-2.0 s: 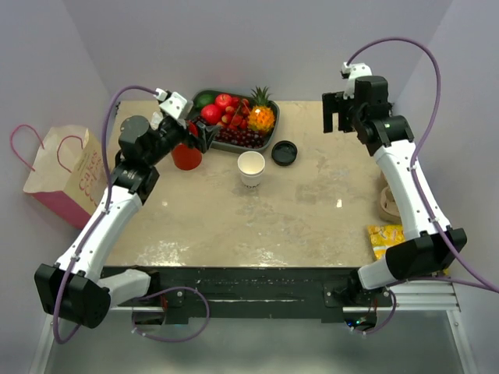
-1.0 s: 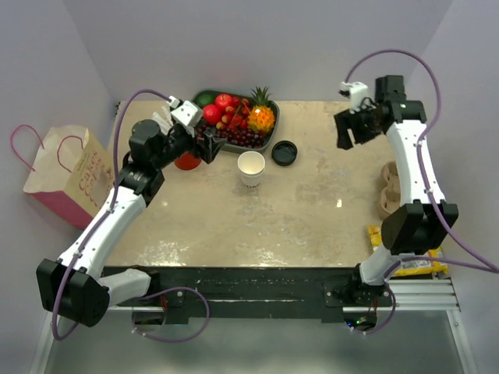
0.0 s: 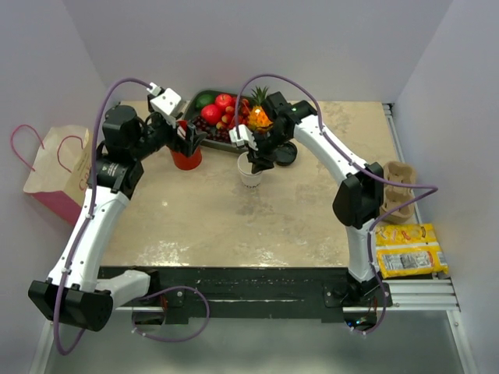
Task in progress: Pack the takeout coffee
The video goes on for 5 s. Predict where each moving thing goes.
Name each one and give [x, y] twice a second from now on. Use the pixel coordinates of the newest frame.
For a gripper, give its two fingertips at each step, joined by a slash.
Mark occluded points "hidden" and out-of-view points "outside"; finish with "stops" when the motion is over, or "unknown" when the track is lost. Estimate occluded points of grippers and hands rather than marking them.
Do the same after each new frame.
white paper cup (inner): [251, 168] [251, 168] [251, 168] [251, 168] [250, 168] [251, 167] [247, 154] [245, 157] [245, 156] [249, 154] [249, 154]
white paper cup (outer): [251, 171] [251, 171] [251, 171] [251, 171] [250, 171] [251, 172] [247, 158] [245, 161] [245, 160] [249, 158] [249, 158]
robot's left gripper: [183, 114]/[205, 132] [181, 118]/[204, 135] [181, 118]/[203, 135] [181, 119]/[203, 136] [180, 120]/[202, 136] [181, 120]/[203, 136] [182, 123]/[203, 138] [195, 150]/[213, 152] [219, 152]/[234, 152] [227, 153]/[238, 150] [230, 155]/[240, 151]
robot's right gripper: [252, 172]/[249, 162] [255, 175]/[251, 165] [255, 173]/[253, 165] [256, 177]/[253, 167] [255, 175]/[253, 171] [252, 167]/[252, 166] [250, 155]/[250, 154] [247, 158]/[247, 156] [247, 155]/[247, 154] stops

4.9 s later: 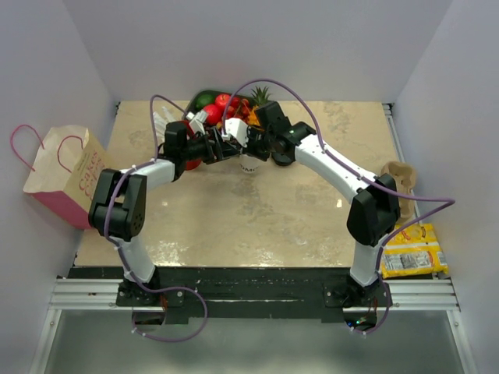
white paper cup (inner): [249, 154] [251, 155] [252, 154] [249, 133] [261, 152] [267, 205] [262, 207] stops
robot's left gripper: [229, 156]/[240, 152] [232, 155]/[241, 150] [231, 158]/[241, 152] [230, 153]/[241, 148] [222, 126]/[235, 126] [210, 113]/[227, 119] [208, 112]/[226, 119] [209, 116]/[226, 123] [201, 124]/[220, 131] [190, 128]/[211, 138] [187, 128]/[208, 138]
robot's right gripper: [248, 154]/[249, 152] [248, 155]/[249, 153] [248, 153]/[249, 152] [243, 135]/[244, 134] [265, 154]/[265, 152] [263, 206]/[263, 204] [260, 209]/[261, 207] [260, 210]/[260, 200] [273, 144]/[286, 133] [293, 138]/[298, 136] [291, 140]/[296, 139]

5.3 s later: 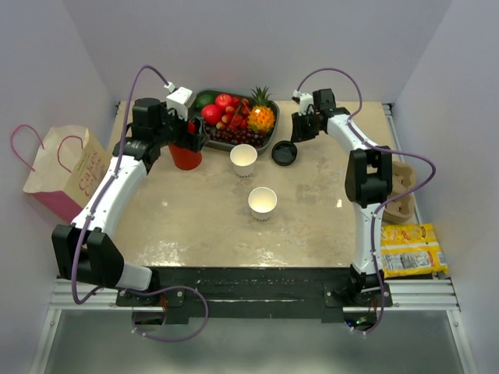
black plastic lid: [284, 152] [284, 152] [284, 152] [284, 152] [284, 152] [284, 152] [284, 144] [279, 143] [266, 158] [257, 178] [259, 184]
robot's left gripper: [187, 128]/[208, 138] [187, 131]/[208, 140] [188, 131]/[208, 140] [188, 131]/[209, 140] [189, 131]/[210, 140] [189, 132]/[209, 141] [190, 133]/[210, 141] [201, 132]/[217, 140] [209, 136]/[224, 145] [214, 149]/[228, 157] [222, 153]/[234, 162]
robot's right gripper: [291, 141]/[295, 140] [292, 141]/[295, 140] [292, 142]/[295, 141] [291, 143]/[296, 141] [292, 147]/[295, 146] [293, 147]/[295, 146] [294, 142]/[295, 142] [297, 128]/[297, 127] [270, 142]/[271, 142] [261, 176]/[261, 175] [261, 175]/[261, 174]

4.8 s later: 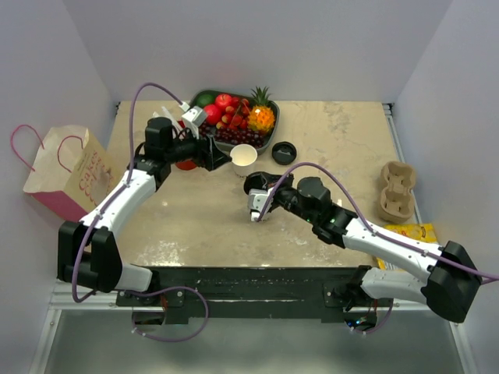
black plastic lid: [258, 183] [260, 186] [261, 190] [263, 192] stops
robot's left gripper: [218, 149]/[231, 158] [228, 156]/[240, 167] [232, 160]/[243, 170] [235, 161]/[246, 171] [237, 162]/[248, 172] [236, 163]/[246, 173] [247, 172]/[252, 177] [249, 179]/[254, 182] [249, 177]/[256, 183] [251, 177]/[257, 182] [254, 180]/[258, 184]
robot's right gripper: [261, 174]/[261, 173] [261, 177]/[261, 177] [263, 182]/[263, 181] [264, 184]/[264, 183] [264, 191]/[264, 187] [264, 181]/[265, 176] [284, 155]/[289, 151] [288, 162]/[293, 159] stops

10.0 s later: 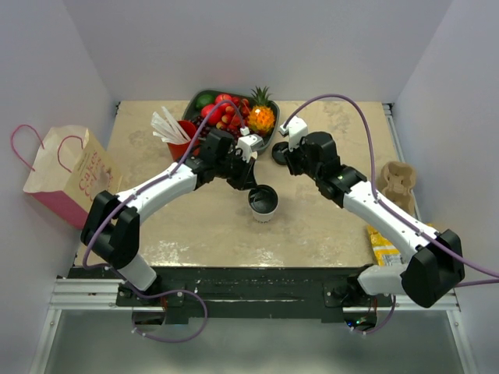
black plastic lid: [263, 199] [265, 194] [266, 183] [262, 184] [265, 185] [266, 185] [266, 185] [266, 185] [266, 184] stops
robot's left gripper: [256, 185]/[257, 186] [258, 181]/[258, 181] [255, 160]/[255, 160] [261, 181]/[261, 181] [260, 172]/[260, 172] [223, 157]/[235, 174] [202, 154]/[219, 171] [191, 149]/[208, 164] stops
robot's right gripper: [285, 158]/[293, 152] [286, 159]/[294, 153] [297, 129]/[306, 124] [279, 151]/[293, 146] [272, 164]/[284, 158] [286, 177]/[286, 162] [293, 197]/[285, 187] [288, 193]/[281, 184] [283, 195]/[275, 188] [280, 192]/[275, 186] [278, 192]/[276, 190]

